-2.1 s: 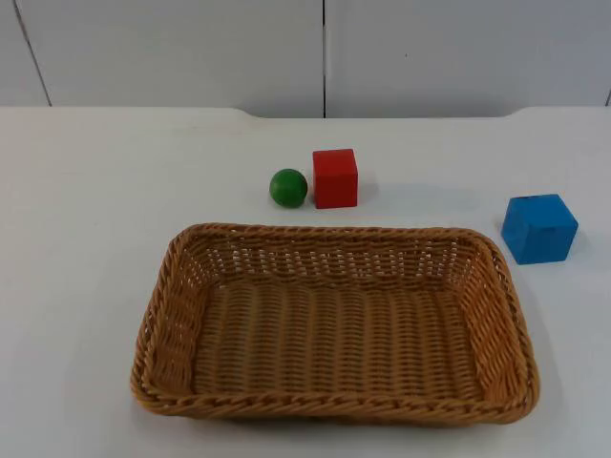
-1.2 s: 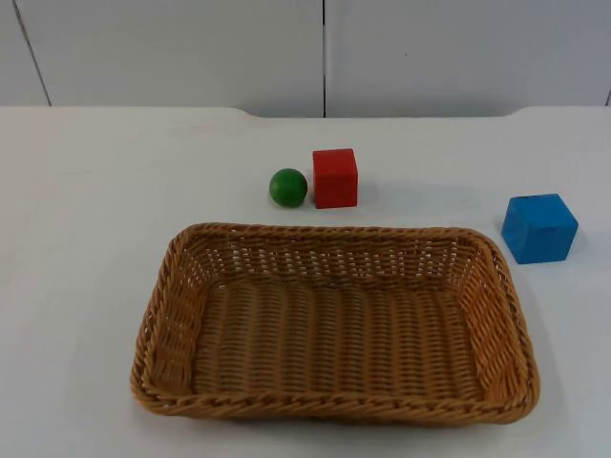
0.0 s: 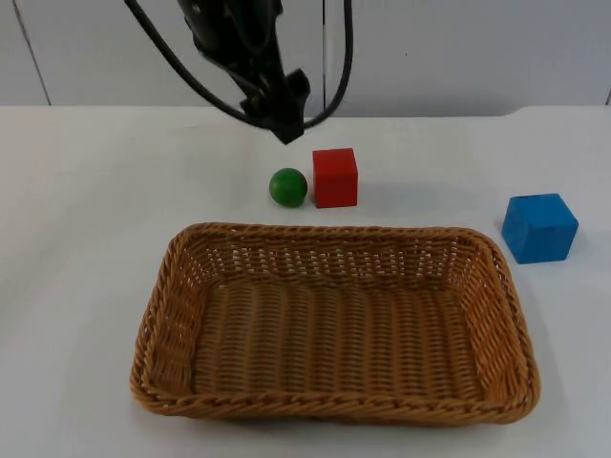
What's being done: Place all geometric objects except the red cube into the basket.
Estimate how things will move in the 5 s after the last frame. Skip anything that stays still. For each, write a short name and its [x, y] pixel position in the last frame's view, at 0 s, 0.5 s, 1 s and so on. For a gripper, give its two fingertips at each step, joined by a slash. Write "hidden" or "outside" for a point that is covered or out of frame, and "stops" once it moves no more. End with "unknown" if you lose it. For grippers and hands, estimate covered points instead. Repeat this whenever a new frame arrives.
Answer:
green ball: [288, 188] [288, 188] hidden hidden hidden hidden hidden [219, 83] hidden hidden hidden
robot's left gripper: [252, 85]/[288, 138] [266, 125]/[294, 177] [271, 136]/[296, 190] [276, 160]/[298, 206] [278, 175]/[295, 213] [274, 165]/[285, 192] [224, 3]/[253, 26] [199, 64]/[242, 72] [175, 271]/[218, 287] [249, 316]/[288, 339] [245, 312]/[304, 346]

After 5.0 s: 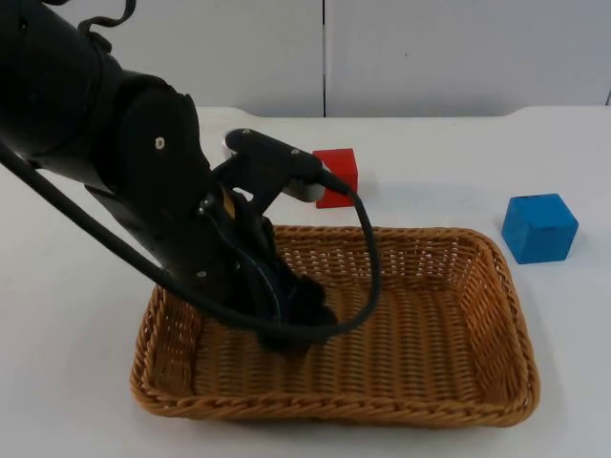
blue cube: [539, 228] [539, 228] [539, 228] [539, 228] [539, 228] [539, 228] [539, 228] [539, 228] [539, 228] [551, 229] [585, 120]
robot's left gripper: [247, 313]/[302, 345] [229, 305]/[297, 343] [65, 157]/[150, 178] outside outside outside outside stops
robot's right gripper: outside outside outside outside outside outside outside outside [505, 193]/[586, 188] [525, 229]/[581, 222] [560, 130]/[609, 125]

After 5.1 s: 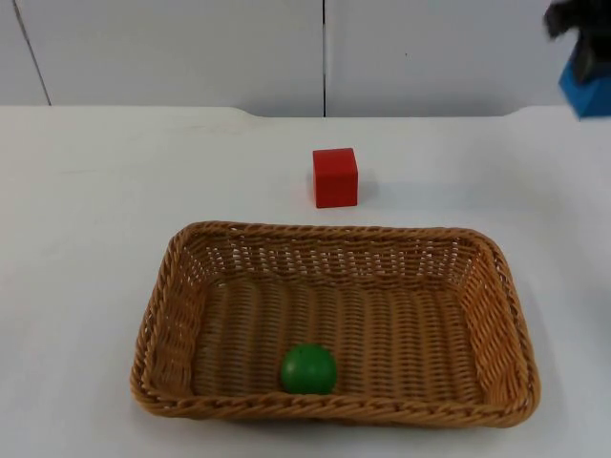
blue cube: [596, 80] hidden [527, 125] [432, 216] [412, 310] [405, 348] stops
robot's right gripper: [600, 53]/outside outside [504, 123]/[560, 107] [411, 208]/[461, 189] [384, 341]/[427, 317] [377, 333]/[443, 300] [386, 131]/[467, 110] outside outside outside outside

